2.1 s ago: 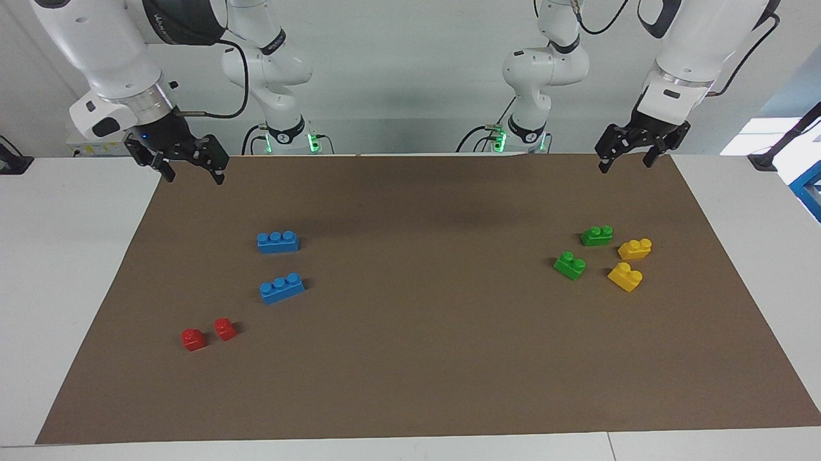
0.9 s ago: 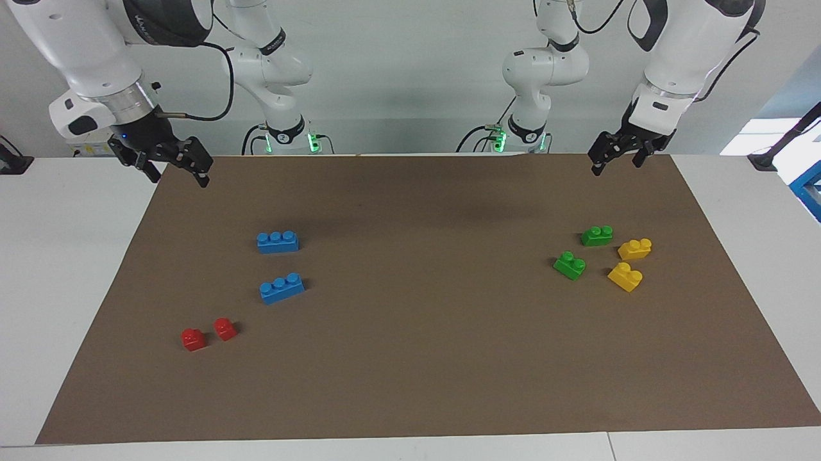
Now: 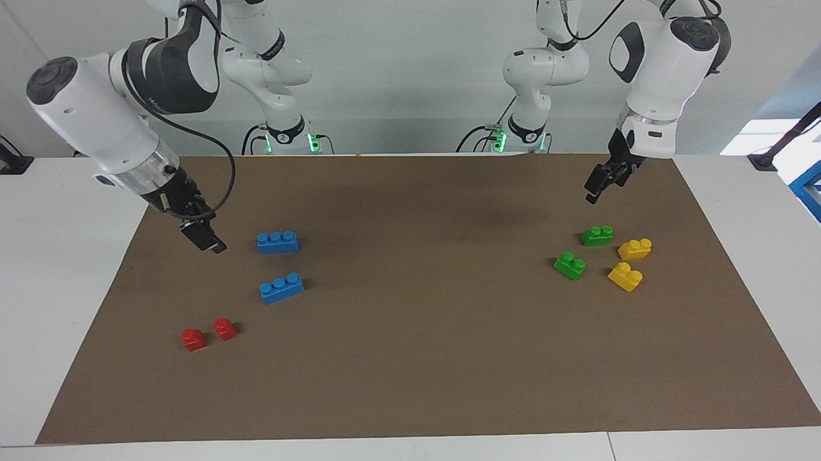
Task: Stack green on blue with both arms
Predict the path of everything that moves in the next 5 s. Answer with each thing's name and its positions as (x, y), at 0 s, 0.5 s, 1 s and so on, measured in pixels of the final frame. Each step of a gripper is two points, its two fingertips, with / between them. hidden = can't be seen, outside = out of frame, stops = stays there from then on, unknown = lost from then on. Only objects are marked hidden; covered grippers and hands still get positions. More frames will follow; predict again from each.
blue three-stud brick: (282, 288) (282, 288) (282, 288) (282, 288) (282, 288) (282, 288) (290, 288) (322, 286) (379, 281) (404, 280) (405, 282)
robot's left gripper: (593, 201)/(619, 185) (594, 233)/(610, 213) (589, 257)/(602, 235) (585, 273)/(595, 249) (580, 280)/(590, 255) (574, 282)/(584, 257) (568, 280)/(577, 256) (572, 284)/(580, 259) (572, 280)/(576, 268) (575, 281)/(578, 272) (562, 273)/(563, 262)
robot's right gripper: (212, 219)/(221, 248) (235, 247)/(233, 282) (245, 260)/(247, 294) (253, 272)/(258, 305) (265, 281)/(271, 313) (267, 281)/(275, 311) (277, 291)/(280, 303) (311, 286)/(313, 298) (372, 280)/(373, 291) (396, 278)/(396, 290) (398, 281)/(397, 292)

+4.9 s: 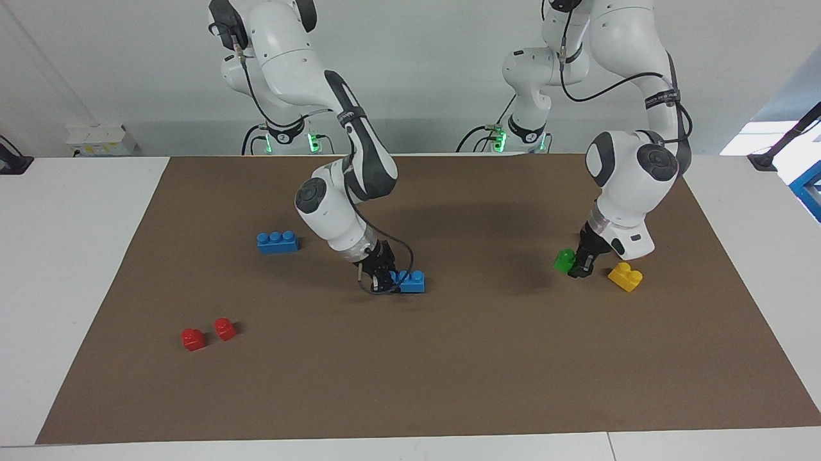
green two-stud brick: (570, 262) (525, 251) (464, 234) (435, 237) (418, 252) (409, 263) (409, 268) (410, 270) stops
robot's left gripper: (574, 276)/(576, 266) (529, 263)/(528, 252) (472, 246)/(471, 236) (445, 249)/(443, 238) (423, 268)/(423, 257) (418, 275)/(418, 264) (417, 280)/(417, 269) (418, 283)/(417, 273) (417, 284)/(416, 274) (417, 286)/(416, 276) (424, 294)/(423, 274)

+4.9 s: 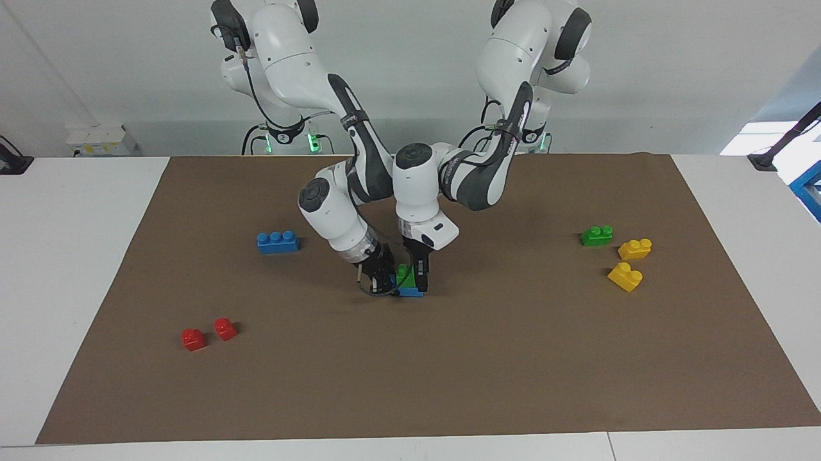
robot's left gripper: (423, 292)/(422, 276) (425, 296)/(424, 269) (448, 289)/(443, 262) (497, 278)/(491, 248) (576, 263)/(580, 233) (634, 214)/(662, 196) (628, 185)/(666, 175) (624, 163)/(665, 156) (620, 160)/(661, 154) stops
robot's right gripper: (398, 283)/(397, 295) (398, 283)/(397, 295) (401, 275)/(398, 300) (399, 274)/(396, 302) (385, 278)/(380, 306) (365, 280)/(361, 308) (329, 272)/(330, 303) (277, 236)/(296, 258) (228, 182)/(267, 188) (202, 164)/(246, 163) (189, 173)/(234, 173)

